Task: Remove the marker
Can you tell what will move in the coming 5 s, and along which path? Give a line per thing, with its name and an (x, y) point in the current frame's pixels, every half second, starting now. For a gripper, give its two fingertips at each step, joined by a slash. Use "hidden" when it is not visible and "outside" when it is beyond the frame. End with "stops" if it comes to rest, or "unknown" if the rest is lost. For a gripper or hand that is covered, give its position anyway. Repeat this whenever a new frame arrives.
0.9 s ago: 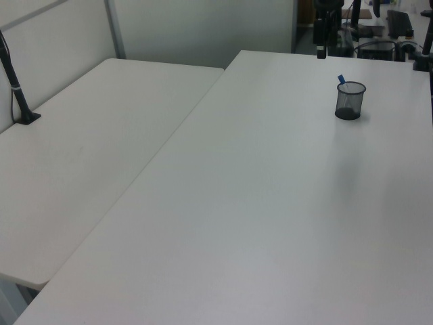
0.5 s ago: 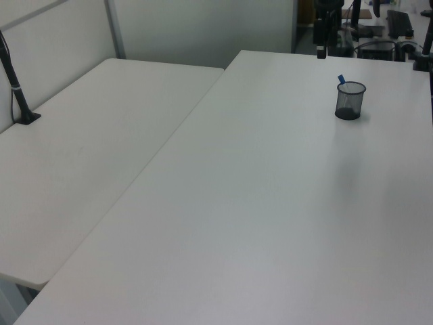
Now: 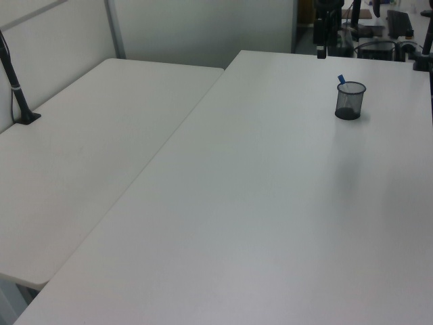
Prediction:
gripper: (332, 47)/(322, 59) (332, 46)/(322, 58) (335, 44)/(324, 55) (345, 35)/(336, 45) (345, 43)/(335, 54) (343, 54)/(335, 64) (341, 60)/(333, 70) (344, 76)/(339, 83) (342, 81)/(339, 85) (341, 80)/(339, 83) (340, 78)/(339, 80)

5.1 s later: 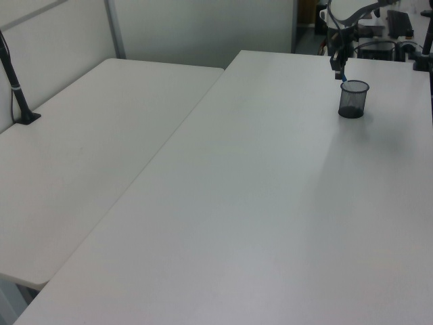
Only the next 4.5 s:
white marker with blue cap: (350, 91) (348, 77) (345, 56) (334, 73) (325, 114) (316, 144) (308, 158) stops
gripper: (340, 77)/(339, 79) (339, 62)/(338, 64) (339, 34)/(337, 36) (326, 50)/(324, 52) (309, 101)/(308, 103) (304, 125)/(302, 128) (294, 132)/(291, 138) (293, 124)/(289, 132) (311, 75)/(301, 87) (322, 57)/(311, 68)

